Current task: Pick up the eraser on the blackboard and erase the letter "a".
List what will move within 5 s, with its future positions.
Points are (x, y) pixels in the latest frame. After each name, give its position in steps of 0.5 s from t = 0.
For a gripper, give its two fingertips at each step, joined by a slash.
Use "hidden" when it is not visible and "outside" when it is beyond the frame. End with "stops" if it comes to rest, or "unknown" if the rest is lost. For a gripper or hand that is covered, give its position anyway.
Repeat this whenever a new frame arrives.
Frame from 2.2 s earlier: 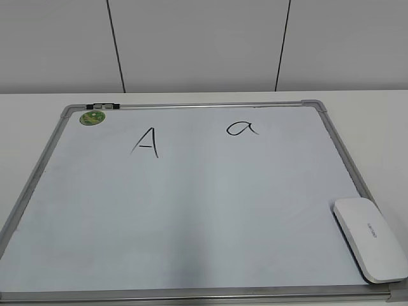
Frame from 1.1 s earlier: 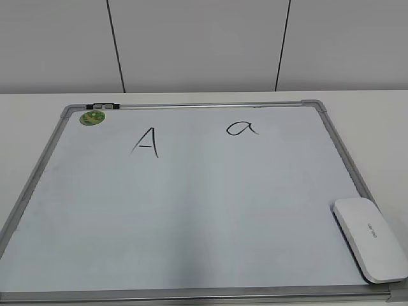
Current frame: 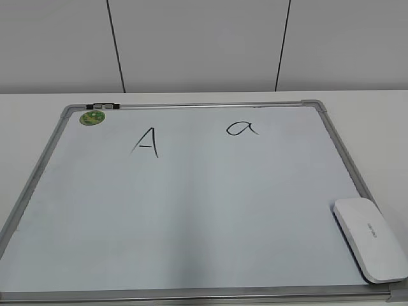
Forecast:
robot's left gripper: outside outside outside outside/(28, 157) (19, 151)/(41, 151) (34, 158)/(51, 156) (40, 165)/(54, 163) (38, 162)/(51, 160) (42, 163)/(52, 161) (46, 164)/(52, 163) (48, 164)/(50, 164)

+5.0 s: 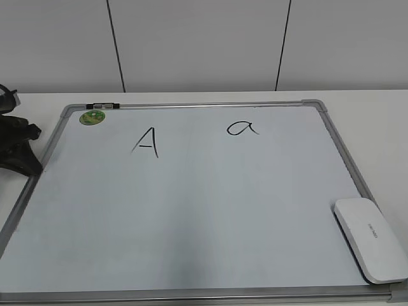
white eraser: (370, 239) (370, 239) (370, 239) (370, 239) (370, 239) (370, 239) (370, 239) (370, 239) (370, 239) (370, 239) (369, 215)
robot's right gripper: outside outside outside outside (377, 214)/outside (362, 234)/(403, 227) (356, 245)/(395, 239) (350, 243)/(388, 238) (349, 244)/(387, 239) (351, 247)/(386, 242) (358, 234)/(394, 230)

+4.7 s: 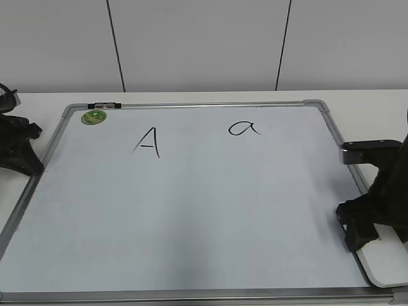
white eraser: (374, 243) (366, 193) (333, 148) (297, 124) (281, 130) (276, 135) (269, 130) (262, 127) (252, 129) (240, 132) (234, 134)
robot's right gripper: (353, 249)/(388, 244) (353, 210)/(389, 206) (308, 141)/(340, 136) (276, 118)/(303, 113) (264, 129)/(288, 124) (259, 137)/(283, 132) (252, 131)/(275, 127) (247, 130)/(269, 126) (233, 137)/(254, 129) (223, 139)/(243, 131) (216, 142)/(236, 132)

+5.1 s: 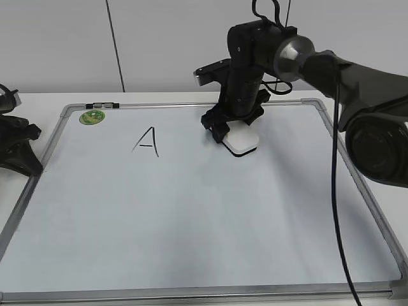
white eraser: (233, 134) (235, 133) (253, 129) (283, 109) (303, 78) (353, 130) (350, 140) (342, 155) (338, 163) stops
robot's left gripper: (46, 166)/(48, 165) (46, 166)/(48, 165) (46, 166)/(48, 165) (46, 166)/(48, 165) (46, 166)/(48, 165) (46, 166)/(48, 165) (46, 166)/(48, 165) (46, 166)/(48, 165) (46, 166)/(48, 165) (46, 164)/(49, 163) (38, 147)/(55, 143)
robot's right gripper: (216, 141)/(236, 130) (221, 138)/(241, 129) (239, 132)/(260, 125) (266, 110)/(288, 103) (281, 77)/(308, 70) (330, 132)/(362, 129) (328, 140)/(359, 139) (321, 158)/(350, 157) (317, 166)/(348, 165) (323, 154)/(356, 152) (329, 152)/(363, 149)

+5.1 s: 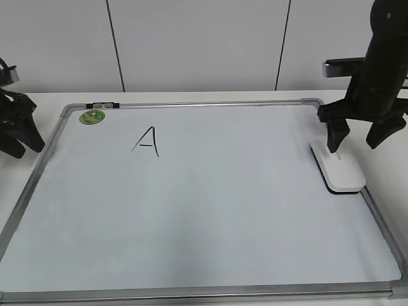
robot's left gripper: (36, 145)/(54, 140) (19, 97)/(39, 92) outside/(2, 74) outside outside outside stops
robot's right gripper: (332, 150)/(366, 147) (346, 122)/(383, 118) (373, 72)/outside outside outside stops

